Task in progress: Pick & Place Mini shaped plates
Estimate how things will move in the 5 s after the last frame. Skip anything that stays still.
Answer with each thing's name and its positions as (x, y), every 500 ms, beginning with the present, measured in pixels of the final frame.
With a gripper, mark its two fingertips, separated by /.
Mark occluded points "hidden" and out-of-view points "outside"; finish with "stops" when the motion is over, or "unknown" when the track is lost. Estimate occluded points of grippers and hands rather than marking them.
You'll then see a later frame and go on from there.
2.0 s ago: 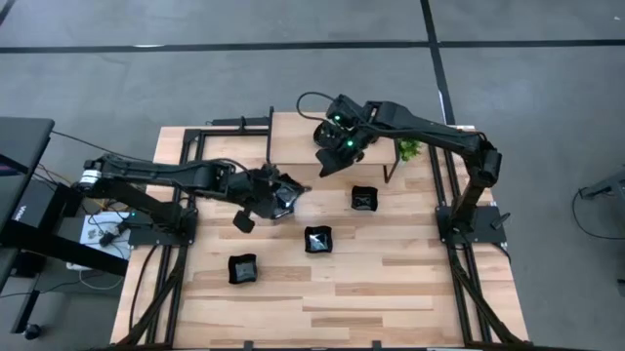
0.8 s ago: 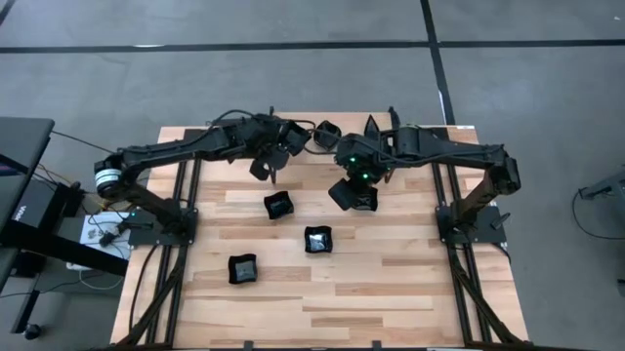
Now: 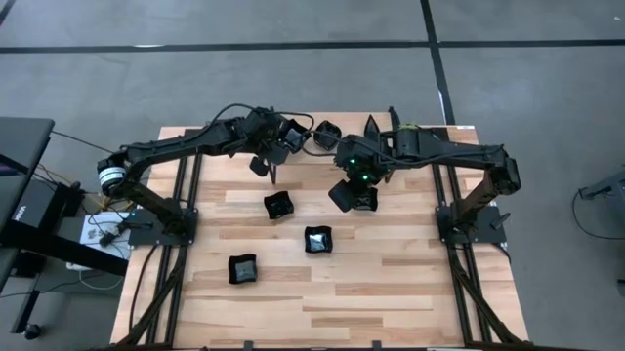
robot's left gripper: (287, 146)/(287, 147) (288, 147)/(288, 148) (287, 146)/(287, 146) (287, 146)/(287, 147) (288, 144)/(286, 149) (287, 140)/(284, 146) (286, 139)/(284, 145) (274, 163)/(275, 170) (263, 191)/(266, 196) (266, 202)/(270, 203) (260, 207)/(265, 206)
robot's right gripper: (337, 199)/(341, 196) (337, 199)/(341, 196) (337, 199)/(341, 196) (337, 199)/(341, 196) (337, 200)/(341, 196) (337, 200)/(341, 196) (337, 200)/(341, 196) (338, 200)/(342, 196) (338, 198)/(341, 193) (338, 195)/(341, 191) (338, 184)/(341, 179)

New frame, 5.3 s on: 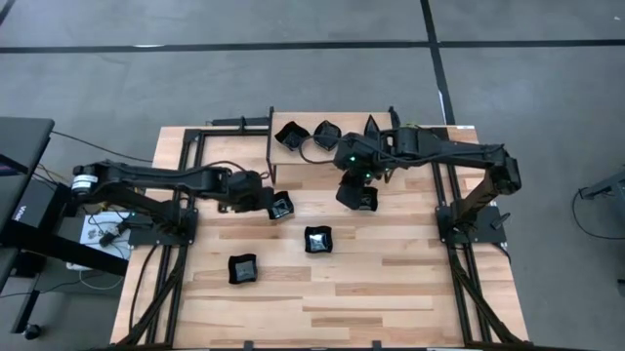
robot's left gripper: (258, 208)/(263, 208) (269, 192)/(273, 195) (271, 195)/(273, 200) (270, 195)/(272, 199) (269, 197)/(271, 202) (271, 197)/(272, 200) (273, 201)/(273, 202) stops

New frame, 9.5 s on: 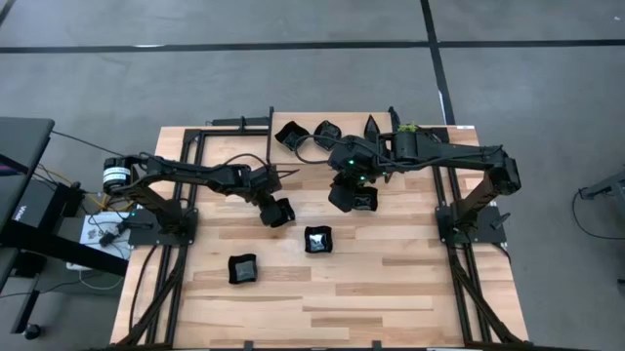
black square mini plate: (280, 213) (280, 210) (283, 198) (289, 174) (297, 139) (295, 122) (293, 125) (291, 125) (293, 128) stops
robot's left gripper: (275, 203)/(275, 204) (274, 200)/(274, 200) (271, 193)/(271, 193) (279, 176)/(279, 176) (282, 128)/(282, 128) stops
robot's right gripper: (330, 187)/(333, 181) (331, 187)/(333, 182) (331, 184)/(333, 178) (342, 169)/(345, 163) (349, 159)/(352, 153) (370, 160)/(372, 155) (369, 166)/(371, 161) stops

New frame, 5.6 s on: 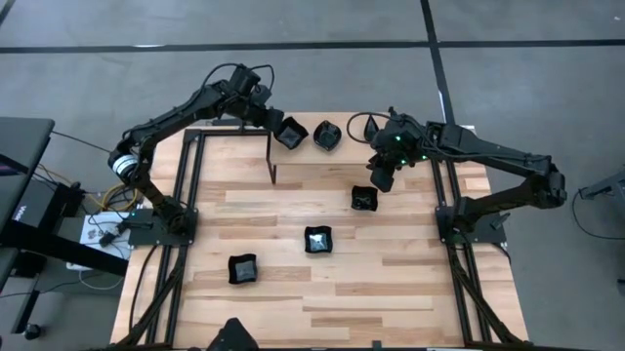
robot's left gripper: (280, 125)/(281, 126) (279, 117)/(283, 119) (270, 164)/(273, 166) (257, 223)/(260, 227) (246, 240)/(247, 245) (245, 249)/(245, 254) (245, 257)/(245, 263) (246, 255)/(246, 261) (247, 251)/(247, 256) (241, 252)/(241, 257) (242, 255)/(242, 260)

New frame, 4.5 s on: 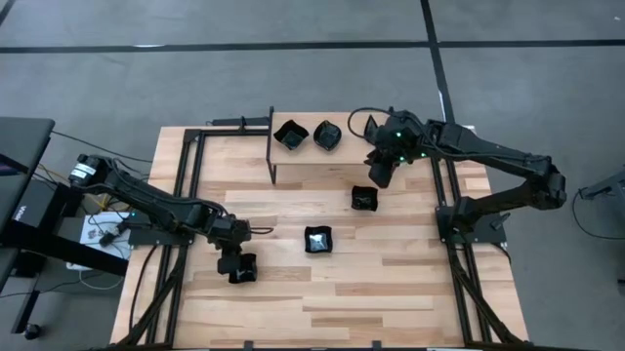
black square mini plate: (242, 268) (242, 268) (243, 269) (249, 266) (268, 221) (285, 156) (289, 143) (292, 130) stops
robot's left gripper: (241, 252)/(241, 257) (242, 255)/(242, 260) (244, 256)/(244, 259) (246, 258)/(246, 258) (265, 224)/(265, 224) (281, 135)/(282, 135) (284, 116)/(284, 116) stops
robot's right gripper: (364, 162)/(366, 157) (363, 163)/(365, 158) (363, 163)/(365, 158) (363, 163)/(365, 158) (363, 163)/(365, 158) (363, 163)/(365, 158) (365, 164)/(367, 158) (376, 145)/(378, 140) (392, 151)/(395, 147) (393, 158)/(395, 154) (390, 162)/(392, 158)

